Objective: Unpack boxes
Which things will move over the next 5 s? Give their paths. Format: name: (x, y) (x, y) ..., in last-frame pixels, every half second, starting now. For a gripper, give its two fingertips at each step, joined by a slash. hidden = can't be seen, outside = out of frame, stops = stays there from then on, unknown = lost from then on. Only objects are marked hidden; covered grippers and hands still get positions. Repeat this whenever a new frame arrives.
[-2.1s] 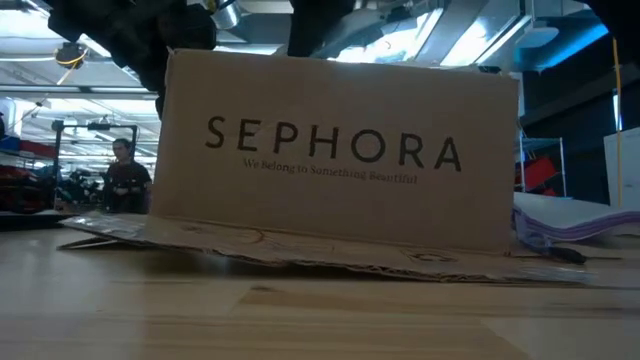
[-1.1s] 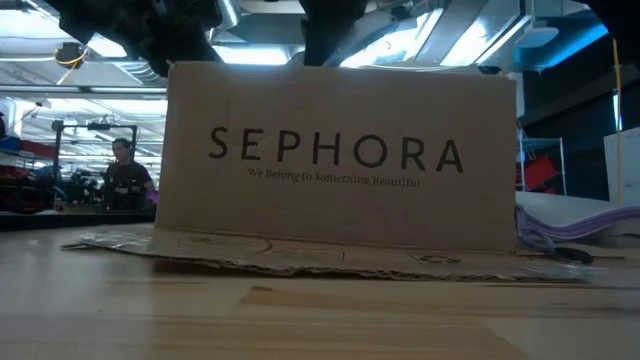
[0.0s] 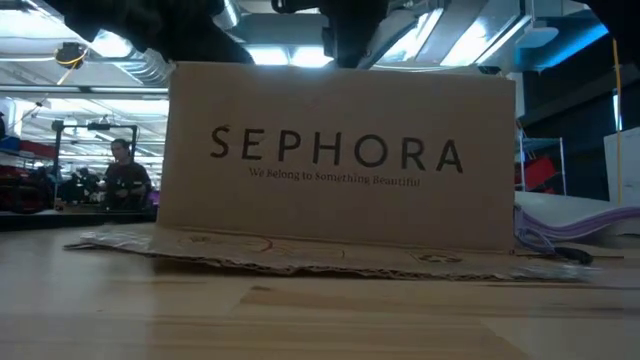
gray utility knife: (385, 32) (388, 39) (400, 38) (404, 39) (405, 39) (408, 35) (411, 37) (412, 37) (419, 36) (432, 35) (445, 33)
robot's left gripper: (254, 63)/(254, 63) (254, 104)/(254, 104) (274, 117)/(274, 117) stops
robot's right gripper: (346, 85)/(345, 89) (353, 87)/(352, 91) (367, 86)/(366, 91) (374, 84)/(372, 90) (374, 83)/(372, 88) (376, 73)/(373, 78) (380, 79)/(377, 84) (380, 77)/(378, 82) (384, 78)/(381, 83) (403, 83)/(400, 88) (412, 81)/(408, 85)

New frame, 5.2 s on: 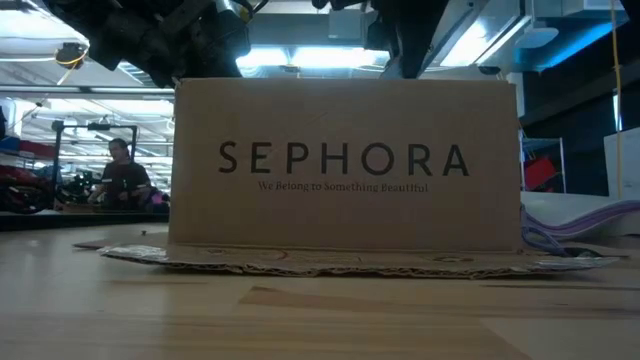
Sephora cardboard box: (345, 173) (345, 173) (345, 173) (345, 174) (345, 175) (344, 176) (330, 176) (321, 176) (320, 176) (294, 160) (280, 152)
gray utility knife: (449, 33) (469, 31) (489, 29) (518, 37) (556, 48) (577, 56) (542, 51) (503, 19) (531, 44) (513, 92) (471, 126)
robot's left gripper: (273, 118)/(273, 118) (273, 118)/(273, 118) (273, 118)/(273, 118) (274, 121)/(274, 121) (276, 130)/(276, 130) (276, 133)/(276, 133) (304, 75)/(304, 75) (284, 126)/(284, 126) (263, 165)/(263, 165) (237, 152)/(237, 152) (203, 153)/(203, 153)
robot's right gripper: (412, 80)/(408, 85) (414, 81)/(411, 85) (448, 83)/(445, 87) (484, 85)/(480, 90) (523, 85)/(517, 89) (561, 86)/(555, 90) (526, 79)/(523, 83) (458, 43)/(460, 50) (520, 35)/(514, 50) (493, 137)/(491, 143) (430, 154)/(432, 156)

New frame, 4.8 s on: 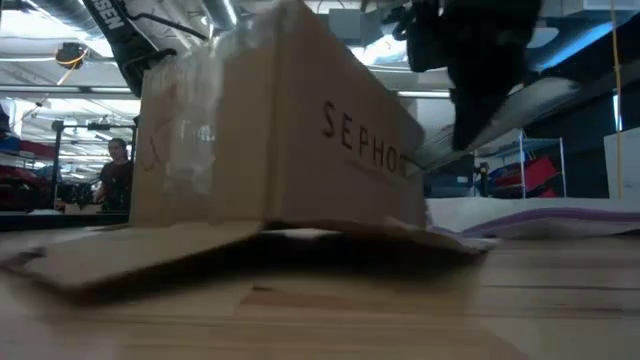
Sephora cardboard box: (275, 148) (287, 158) (305, 170) (308, 171) (323, 171) (344, 171) (366, 171) stops
gray utility knife: (492, 122) (440, 131) (470, 97) (478, 20) (497, 21) (524, 40) (552, 60) hidden hidden hidden (431, 27)
robot's left gripper: (210, 148)/(210, 148) (204, 159)/(204, 159) (222, 153)/(222, 153) (241, 157)/(241, 157) (275, 156)/(275, 156) (283, 151)/(283, 151) (265, 162)/(265, 162) (234, 183)/(234, 183) (268, 131)/(268, 131) (267, 118)/(267, 118) (286, 105)/(286, 105)
robot's right gripper: (455, 151)/(455, 155) (397, 151)/(400, 153) (443, 123)/(447, 125) outside/(470, 10) (468, 41)/(467, 52) (485, 75)/(486, 82) (516, 97)/(516, 101) (523, 98)/(524, 100) (568, 30)/(568, 37) (446, 22)/(453, 28) (404, 66)/(411, 70)

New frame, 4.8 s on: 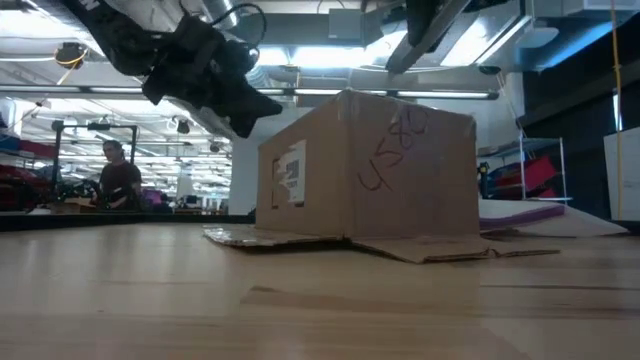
Sephora cardboard box: (367, 175) (368, 176) (368, 178) (370, 179) (375, 179) (380, 178) (382, 178) (380, 178) stops
gray utility knife: (433, 24) (428, 30) (422, 37) (423, 42) (447, 42) (471, 42) (474, 25) (462, 3) (477, 17) (488, 30) (474, 33)
robot's left gripper: (280, 110)/(280, 110) (295, 97)/(295, 97) (324, 135)/(324, 135) (327, 141)/(327, 141) (328, 140)/(328, 140) (328, 140)/(328, 140) (328, 141)/(328, 141) (327, 142)/(327, 142) (321, 148)/(321, 148) stops
robot's right gripper: (418, 50)/(425, 53) (397, 74)/(404, 77) (403, 75)/(409, 77) (406, 69)/(414, 72) (431, 72)/(438, 76) (466, 57)/(473, 61) (470, 18)/(474, 24) (468, 8)/(460, 11) (492, 40)/(484, 41) (497, 46)/(487, 47) (483, 48)/(473, 49)

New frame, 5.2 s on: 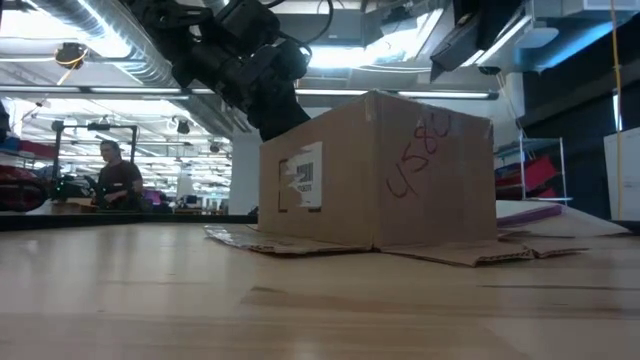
gray utility knife: (465, 36) (455, 50) (456, 50) (450, 52) (451, 57) (452, 57) (450, 56) (448, 55) (448, 54) (448, 56) (443, 54)
robot's right gripper: (478, 51)/(468, 52) (469, 65)/(459, 65) (469, 65)/(459, 65) (462, 66)/(452, 67) (463, 72)/(453, 73) (466, 72)/(456, 72) (468, 71)/(458, 71) (458, 68)/(448, 68) (460, 70)/(450, 70) (461, 71)/(452, 71) (454, 69)/(445, 69)

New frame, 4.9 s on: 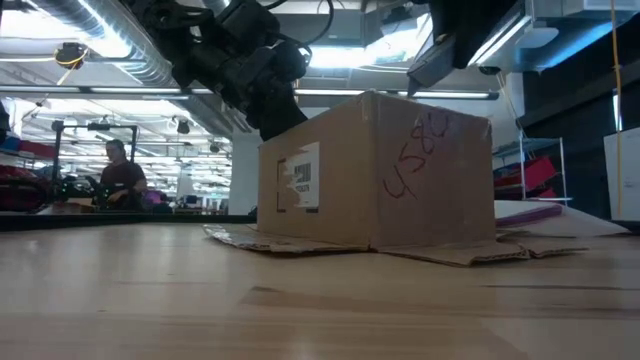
Sephora cardboard box: (375, 178) (375, 178) (375, 178) (374, 179) (373, 179) (370, 180) (368, 180) (355, 179) stops
gray utility knife: (442, 54) (444, 55) (447, 58) (451, 61) (455, 65) (462, 70) (465, 74) (466, 79) (468, 80) (472, 82) (475, 84)
robot's left gripper: (319, 150)/(319, 150) (319, 150)/(319, 150) (319, 150)/(319, 150) (319, 150)/(319, 150) (319, 150)/(319, 150) (319, 150)/(319, 150) (319, 150)/(319, 150) (309, 157)/(309, 157) stops
robot's right gripper: (454, 69)/(444, 69) (457, 71)/(447, 71) (457, 77)/(447, 77) (464, 76)/(454, 76) (468, 79)/(458, 79) (476, 81)/(466, 81) (479, 88)/(469, 87) (481, 94)/(471, 93) (479, 95)/(469, 94) (478, 99)/(468, 98) (479, 104)/(470, 102)

